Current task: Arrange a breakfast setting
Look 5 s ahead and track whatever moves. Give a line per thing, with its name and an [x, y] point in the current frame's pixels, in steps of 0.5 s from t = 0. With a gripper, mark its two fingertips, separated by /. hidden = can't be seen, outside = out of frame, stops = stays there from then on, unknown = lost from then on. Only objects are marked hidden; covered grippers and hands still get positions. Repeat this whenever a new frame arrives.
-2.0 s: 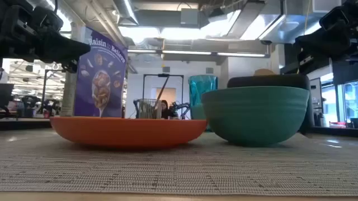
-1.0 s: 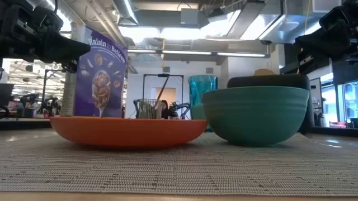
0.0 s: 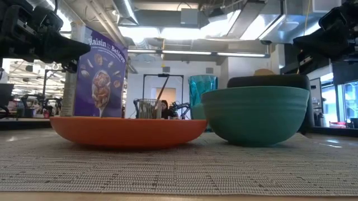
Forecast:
robot's left gripper: [89, 48]/[89, 48] [89, 48]/[89, 48] [94, 47]/[94, 47] [95, 20]/[95, 20] outside outside outside [107, 12]/[113, 5] [98, 27]/[107, 23] [89, 22]/[97, 21] [85, 39]/[91, 40]
robot's right gripper: [292, 43]/[292, 43] [278, 44]/[278, 44] [280, 33]/[280, 33] [280, 33]/[280, 33] outside/[287, 13] outside/[256, 5] outside outside/[244, 0] outside/[242, 4] stops

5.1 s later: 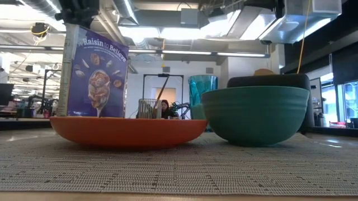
purple cereal box: [93, 79] [89, 76] [82, 53] [85, 31] [121, 42] [144, 47] [154, 47] [157, 52] [154, 27] [171, 0] [175, 0]
robot's left gripper: [85, 43]/[90, 43] [87, 45]/[87, 45] [81, 12]/[81, 12] outside outside [144, 0]/[144, 0] outside outside outside outside outside
robot's right gripper: outside/[242, 4] outside/[243, 9] outside/[241, 1] outside outside outside outside/[172, 10] [172, 9]/[172, 9] outside outside outside

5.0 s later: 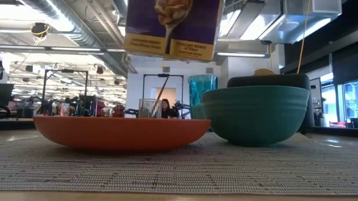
purple cereal box: [175, 0] [191, 0] [210, 62] [208, 66] [210, 67] [210, 68] [211, 68] [210, 64] [212, 35] [214, 0] [210, 0]
robot's left gripper: outside outside outside outside outside [143, 45]/[143, 42] [148, 62]/[149, 60] [151, 60]/[155, 57] [150, 27]/[152, 19] outside outside
robot's right gripper: outside outside outside outside outside/[245, 9] [265, 12]/[267, 32] [236, 48]/[244, 61] [230, 48]/[231, 49] outside outside outside

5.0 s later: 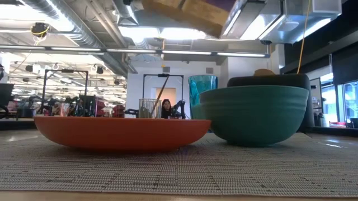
purple cereal box: [210, 0] [204, 0] [202, 0] [191, 0] [170, 0] [159, 3] [166, 21] [172, 30] [178, 32] [183, 28] [186, 23]
robot's left gripper: outside outside outside outside [118, 4]/outside [120, 4]/[113, 2] [129, 20]/[120, 22] [134, 16]/[124, 21] [144, 20]/[135, 27] [146, 12]/[136, 19] [150, 6]/[140, 14]

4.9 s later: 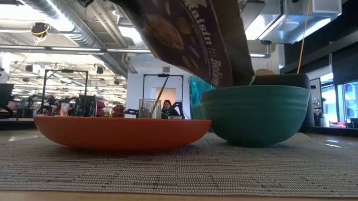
purple cereal box: [186, 23] [185, 20] [186, 20] [187, 19] [187, 18] [187, 19] [188, 20] [181, 25] [173, 23] [166, 8] [143, 0]
robot's left gripper: [150, 6]/[140, 15] [150, 5]/[141, 14] [151, 3]/[142, 12] [148, 2]/[138, 11] [149, 1]/[139, 10] [150, 1]/[140, 10] [150, 0]/[141, 10] [148, 3]/[138, 11] [135, 14]/[125, 19] [125, 3]/[118, 4] [106, 4]/[101, 1]

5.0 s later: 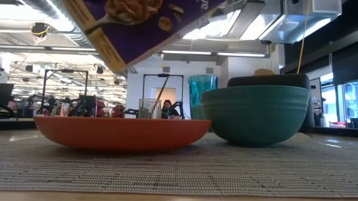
purple cereal box: [143, 0] [133, 0] [132, 0] [131, 0] [132, 0] [135, 0] [138, 0] [143, 0] [145, 0] [134, 15] [114, 39]
robot's left gripper: [106, 4]/[101, 1] [108, 9]/[107, 2] [111, 13]/[109, 5] [111, 18]/[109, 11] outside outside [112, 5]/outside outside outside outside outside

